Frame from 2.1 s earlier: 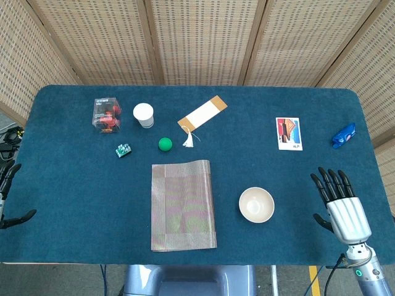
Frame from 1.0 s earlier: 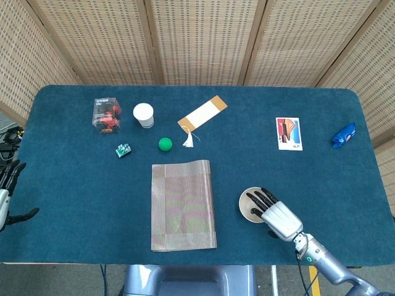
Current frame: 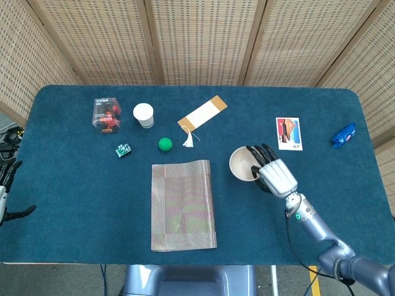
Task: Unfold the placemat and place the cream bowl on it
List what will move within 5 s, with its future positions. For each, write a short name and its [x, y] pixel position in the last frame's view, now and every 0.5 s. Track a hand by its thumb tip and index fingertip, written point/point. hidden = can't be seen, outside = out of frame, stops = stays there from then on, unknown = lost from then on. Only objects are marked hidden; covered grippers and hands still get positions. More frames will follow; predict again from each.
cream bowl: [246, 163] [258, 135] [263, 136] stops
right robot hand: [257, 181]/[254, 170] [264, 153]/[260, 137] [258, 163]/[246, 131] [223, 191]/[206, 169] [172, 228]/[165, 221] [158, 242]/[151, 238] [147, 247]/[139, 242] [147, 246]/[139, 242] [144, 248]/[129, 241] [144, 248]/[132, 242] [149, 243]/[140, 239]

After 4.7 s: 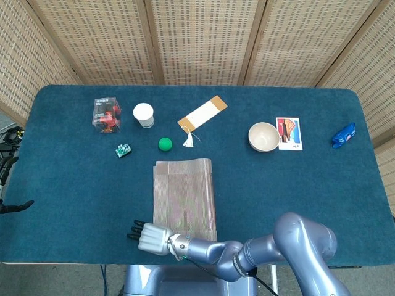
woven beige placemat: [185, 204] [188, 202] [188, 201] [188, 201] [188, 201] [188, 201] [188, 201] [188, 201] [200, 197] [220, 194] [229, 193]
left robot hand: [33, 202]/[18, 158] [34, 202]/[19, 158] [34, 202]/[19, 158] [35, 203]/[19, 158] [35, 203]/[20, 159] [34, 203]/[19, 159] [34, 203]/[19, 158] [36, 205]/[21, 159] [37, 208]/[23, 162] stops
right robot hand: [146, 245]/[137, 241] [151, 242]/[143, 238] [155, 239]/[147, 235] [159, 236]/[153, 232] [164, 232]/[158, 228] [165, 230]/[159, 226] [168, 225]/[163, 220] [188, 209]/[183, 203] [236, 201]/[231, 194] [273, 207]/[269, 199] [302, 216]/[281, 184]

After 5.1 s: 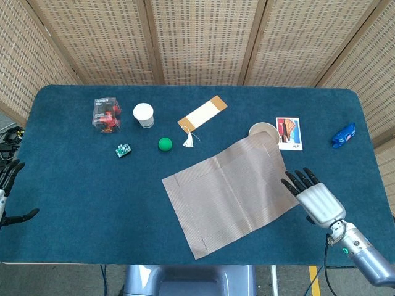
woven beige placemat: [230, 193] [230, 193] [230, 193] [230, 193] [230, 193] [231, 193] [234, 191] [235, 189] [234, 190] [228, 196] [217, 204]
left robot hand: [38, 210]/[24, 164] [61, 212]/[57, 166] [127, 223]/[144, 183] [160, 243]/[186, 218] [180, 253]/[206, 235] [190, 255]/[214, 241] [198, 251]/[216, 242] [205, 247]/[212, 244] [201, 245]/[204, 244] [179, 242]/[182, 240] [156, 241]/[158, 240]
right robot hand: [307, 218]/[282, 180] [325, 210]/[313, 166] [333, 207]/[338, 163] [330, 212]/[333, 168] [335, 209]/[339, 166] [337, 208]/[342, 164] [337, 207]/[343, 164] [336, 207]/[343, 164] [335, 208]/[341, 165] [332, 209]/[337, 166] [329, 210]/[333, 167]

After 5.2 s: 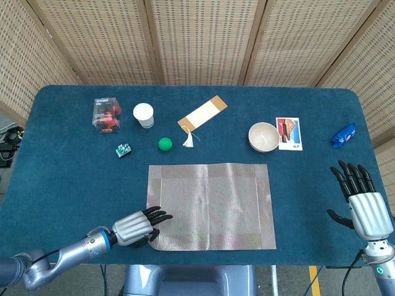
cream bowl: [264, 137] [264, 137] [264, 137] [264, 137] [264, 137] [264, 137] [263, 137] [261, 135] [242, 152] [214, 184] [194, 210]
woven beige placemat: [211, 207] [204, 210] [200, 211] stops
left robot hand: [148, 241]/[151, 240] [138, 241]/[141, 239] [130, 254]/[159, 231] [127, 229]/[148, 190] [81, 195]/[78, 150] [52, 184]/[36, 138] [51, 182]/[36, 137] [53, 181]/[37, 137] [55, 182]/[40, 137] [58, 184]/[43, 139] [60, 185]/[47, 140]
right robot hand: [328, 211]/[331, 168] [328, 212]/[331, 168] [327, 212]/[330, 170] [327, 212]/[329, 170] [306, 194]/[301, 156] [283, 173]/[273, 142] [272, 159]/[266, 139] [265, 152]/[262, 143] [249, 168]/[243, 157] [226, 198]/[216, 186] [207, 221]/[194, 209]

